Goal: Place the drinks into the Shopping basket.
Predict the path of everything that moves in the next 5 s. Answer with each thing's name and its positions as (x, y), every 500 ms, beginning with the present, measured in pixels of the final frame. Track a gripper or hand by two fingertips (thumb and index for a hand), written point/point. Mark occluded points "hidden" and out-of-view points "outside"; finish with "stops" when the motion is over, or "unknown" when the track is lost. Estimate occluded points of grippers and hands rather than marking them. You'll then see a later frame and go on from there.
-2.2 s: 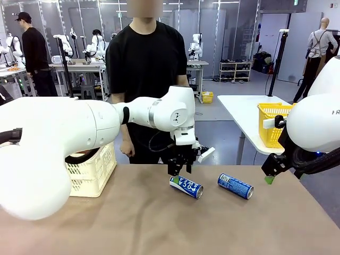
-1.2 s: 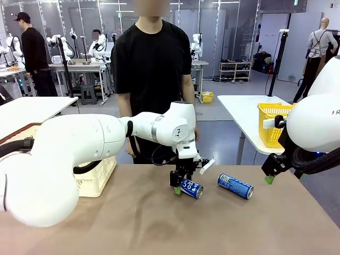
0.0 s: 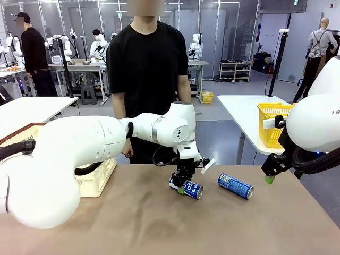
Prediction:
blue Pocari Sweat can: (186, 188) (187, 173) (172, 139) (165, 125) (164, 124) (163, 124) (153, 119) (140, 113) (115, 114) (81, 127) (68, 128)
hand on the left: (132, 156)/(129, 157) (134, 156)/(131, 157) (146, 155)/(142, 156) (155, 156)/(152, 157) (164, 156)/(160, 157) (169, 155)/(165, 156) (169, 154)/(166, 155) stops
hand on the right: outside outside (200, 142)/(202, 145) (209, 143)/(211, 147) (218, 144)/(220, 149) (223, 145)/(225, 150) stops
robot's left gripper: (185, 188)/(187, 186) (183, 175)/(190, 169) (169, 145)/(176, 139) (161, 130)/(168, 124) (161, 128)/(168, 122) (160, 128)/(166, 122) (160, 128)/(166, 122) (151, 124)/(157, 117) (110, 119)/(115, 112) (77, 140)/(79, 132) (68, 133)/(69, 124)

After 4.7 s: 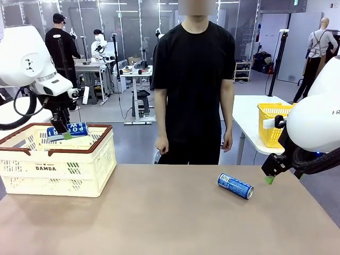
blue Pocari Sweat can: (67, 132) (69, 126) (70, 121) (71, 118) (72, 123) (73, 133) (74, 142) (73, 148) (72, 153) (73, 157) (76, 162)
hand on the left: (167, 152)/(164, 154) (168, 152)/(164, 154) (168, 152)/(164, 154) (168, 152)/(164, 154) (167, 152)/(164, 154) (167, 152)/(163, 154) (166, 152)/(163, 154) (167, 152)/(163, 154) (166, 152)/(162, 153) (159, 151)/(155, 152) (152, 150)/(149, 152)
hand on the right: (222, 147)/(224, 152) (222, 147)/(224, 152) (222, 147)/(224, 152) (222, 147)/(224, 152) (222, 147)/(224, 152) (221, 147)/(223, 152) (221, 148)/(223, 152) (221, 148)/(223, 152) (220, 148)/(222, 152) (215, 148)/(217, 152) (209, 147)/(211, 152)
robot's left gripper: (69, 138)/(71, 130) (69, 129)/(71, 121) (70, 123)/(74, 115) (70, 124)/(75, 115) (71, 128)/(76, 120) (71, 139)/(75, 132) (72, 148)/(77, 140) (71, 152)/(75, 145) (68, 157)/(73, 150) (71, 161)/(75, 153) (74, 164)/(79, 157)

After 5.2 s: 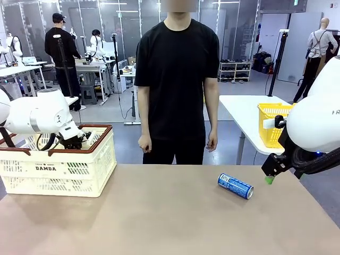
blue Pocari Sweat can: (77, 163) (78, 165) (80, 166) (83, 166) stops
hand on the left: (150, 150)/(147, 152) (145, 151)/(141, 152) (141, 151)/(137, 153) (137, 153)/(134, 154) stops
hand on the right: (207, 147)/(209, 152) (202, 147)/(203, 151) (198, 145)/(199, 150) (194, 145)/(195, 149) stops
robot's left gripper: (75, 165)/(80, 157) (76, 166)/(81, 158) (78, 167)/(82, 160) (78, 168)/(85, 158) (77, 165)/(85, 153) (74, 161)/(82, 148) (74, 162)/(82, 149) (74, 162)/(82, 149) (71, 147)/(79, 135) (64, 138)/(73, 124) (52, 141)/(63, 124)

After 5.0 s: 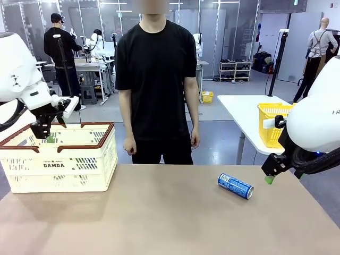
robot's left gripper: (52, 141)/(63, 124) (49, 168)/(66, 149) (43, 184)/(62, 167) stops
robot's right gripper: (296, 178)/(269, 182) (296, 178)/(269, 182) (296, 178)/(269, 182) (294, 178)/(268, 182) (268, 159)/(251, 168) (256, 153)/(243, 163) (256, 153)/(243, 163) (247, 162)/(237, 173) (244, 173)/(235, 184) (243, 180)/(235, 191) (240, 181)/(232, 191)

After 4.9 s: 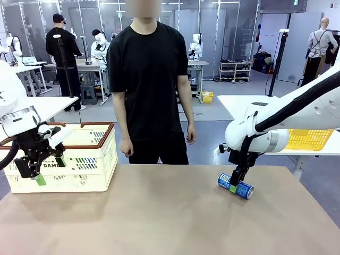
blue Pocari Sweat can: (235, 186) (234, 185) (232, 181) (230, 177) (218, 169) (201, 177) (182, 189) (172, 192) (168, 193) stops
robot's right gripper: (241, 181)/(232, 191) (240, 184)/(234, 191) (238, 187)/(237, 189) (234, 179)/(228, 185) (223, 166)/(216, 173) (206, 176)/(199, 184) (186, 188)/(180, 197) (177, 190)/(168, 198) (173, 192)/(163, 200) (172, 192)/(161, 201) (172, 185)/(158, 196)

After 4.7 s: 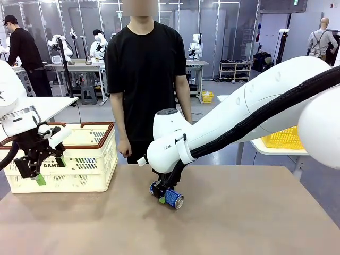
robot's left gripper: (43, 184)/(62, 167) (43, 184)/(62, 167) (43, 184)/(62, 167) (43, 184)/(62, 167) (43, 184)/(62, 167) (43, 184)/(62, 167) (46, 180)/(68, 162) (91, 159)/(113, 145) (126, 155)/(144, 143) (136, 155)/(152, 142) (136, 155)/(152, 143)
robot's right gripper: (173, 190)/(160, 201) (174, 180)/(159, 193) (184, 171)/(173, 185) (231, 167)/(219, 183) (262, 182)/(250, 199) (265, 186)/(255, 203) stops

